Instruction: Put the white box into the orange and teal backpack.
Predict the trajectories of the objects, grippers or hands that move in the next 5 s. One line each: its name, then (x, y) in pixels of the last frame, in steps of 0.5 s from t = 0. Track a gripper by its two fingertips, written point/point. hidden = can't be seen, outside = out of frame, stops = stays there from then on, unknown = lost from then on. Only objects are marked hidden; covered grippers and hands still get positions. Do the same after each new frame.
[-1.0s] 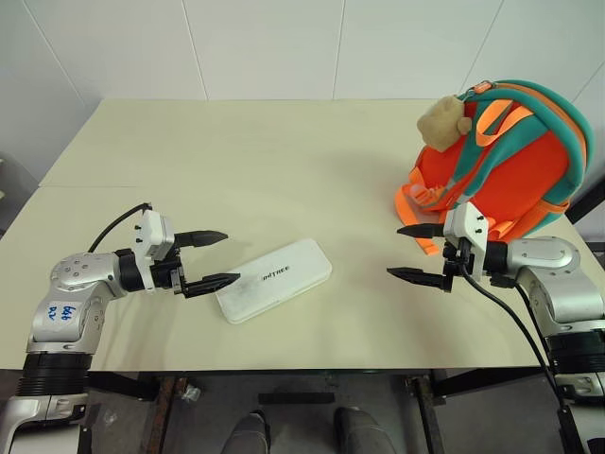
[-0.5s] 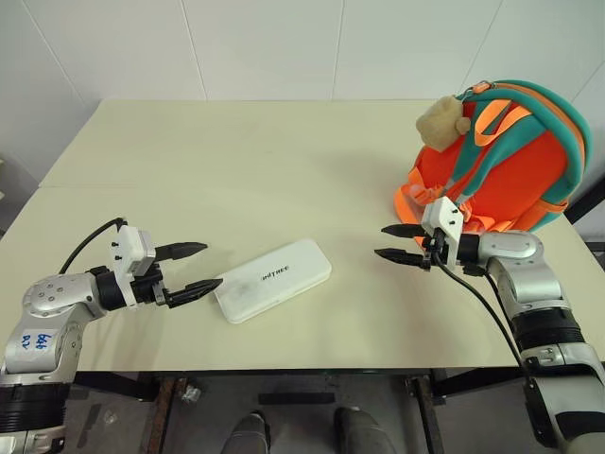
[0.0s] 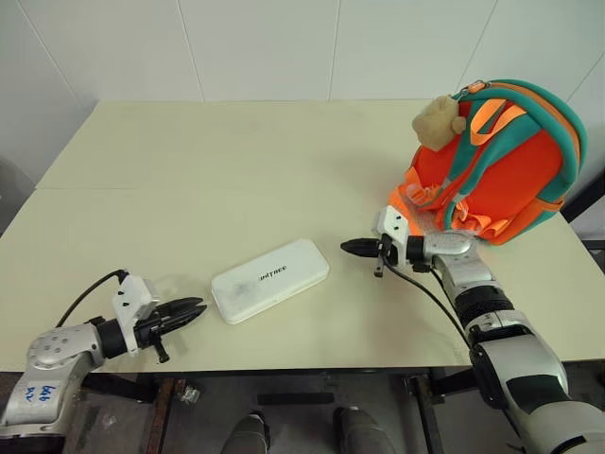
white box: (272, 281) (279, 277) (301, 277) (308, 278) (311, 280) (313, 280) (311, 280) (314, 281) (304, 278) (285, 272) (261, 261)
orange and teal backpack: (500, 163) (500, 163) (500, 163) (500, 163) (500, 163) (500, 163) (500, 163) (500, 163) (498, 162) (495, 160) (482, 155)
beige plush zipper charm: (441, 124) (441, 124) (441, 124) (441, 124) (441, 124) (441, 124) (441, 124) (441, 124) (438, 122) (433, 120) (419, 116)
left gripper: (203, 300)/(207, 306) (221, 290)/(224, 297) (240, 273)/(242, 281) (250, 270)/(251, 277) (226, 259)/(241, 282) (257, 271)/(267, 271) (271, 276)/(282, 271) (278, 281)/(288, 278) (270, 281)/(278, 279) (253, 279)/(260, 276) (232, 273)/(238, 270)
right gripper: (340, 245)/(340, 248) (340, 262)/(340, 268) (359, 285)/(359, 290) (367, 288)/(367, 294) (395, 253)/(389, 289) (377, 269)/(375, 304) (366, 268)/(362, 304) (368, 267)/(361, 304) (389, 236)/(376, 268) (418, 181)/(395, 203) (415, 153)/(396, 162)

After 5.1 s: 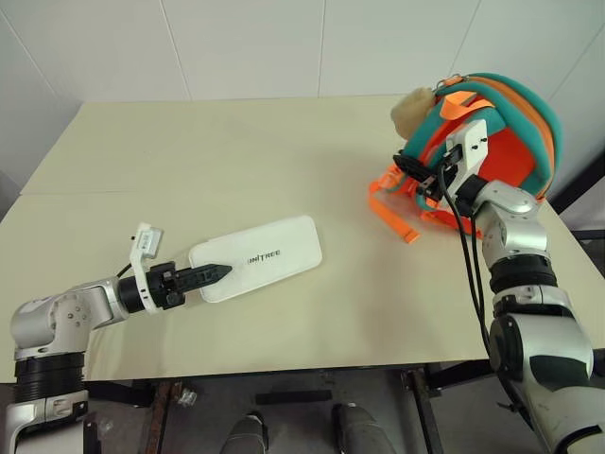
white box: (255, 258) (237, 272) (232, 243) (238, 214) (287, 227) (365, 209) hidden hidden hidden hidden hidden
orange and teal backpack: (478, 153) (416, 192) (389, 220) (389, 232) (389, 232) (386, 227) (388, 228) (386, 229) (383, 228) (380, 228) (374, 229)
beige plush zipper charm: (415, 114) (346, 181) (326, 221) (333, 242) (327, 248) (321, 235) (315, 233) (311, 232) (313, 231) (293, 220) (245, 212)
left gripper: (227, 271)/(233, 268) (210, 284)/(216, 281) (202, 264)/(208, 259) (203, 238)/(210, 237) (250, 226)/(256, 243) (334, 201)/(337, 220) (313, 200)/(310, 231) (295, 202)/(293, 242) (301, 207)/(303, 245) (279, 205)/(286, 230) (234, 199)/(241, 219)
right gripper: (409, 151)/(393, 157) (362, 225)/(357, 232) (361, 269)/(359, 277) (371, 288)/(369, 296) (361, 288)/(360, 296) (357, 279)/(356, 286) stops

